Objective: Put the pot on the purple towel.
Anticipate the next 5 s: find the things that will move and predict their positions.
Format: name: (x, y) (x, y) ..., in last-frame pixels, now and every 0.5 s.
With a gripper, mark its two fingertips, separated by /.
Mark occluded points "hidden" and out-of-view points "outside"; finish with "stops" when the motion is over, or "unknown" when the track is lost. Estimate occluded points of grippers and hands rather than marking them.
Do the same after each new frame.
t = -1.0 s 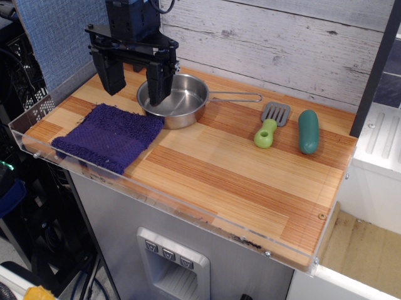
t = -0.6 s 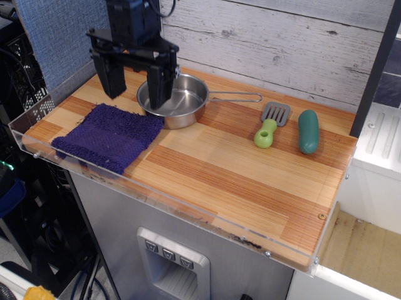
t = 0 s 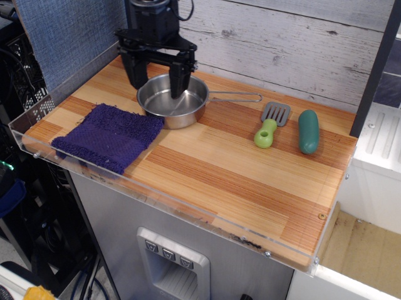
silver pot with wire handle: (175, 101) (175, 101) (175, 101) (175, 101) (175, 101) (172, 101) (166, 89) (135, 88) (111, 110) (103, 113) (104, 118)
black robot gripper: (140, 86)/(176, 96) (147, 103)/(181, 115) (148, 102)/(182, 114) (166, 104)/(198, 117) (175, 116)/(200, 127) (189, 117)/(198, 121) (185, 102)/(190, 104) (154, 100)/(160, 103) (130, 122)/(137, 124) (122, 125)/(130, 128) (123, 130)/(131, 133)

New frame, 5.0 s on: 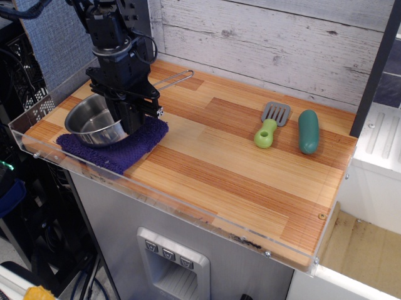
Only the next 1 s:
black robot gripper: (123, 130)/(131, 133) (113, 101)/(136, 105) (99, 51)/(142, 54)

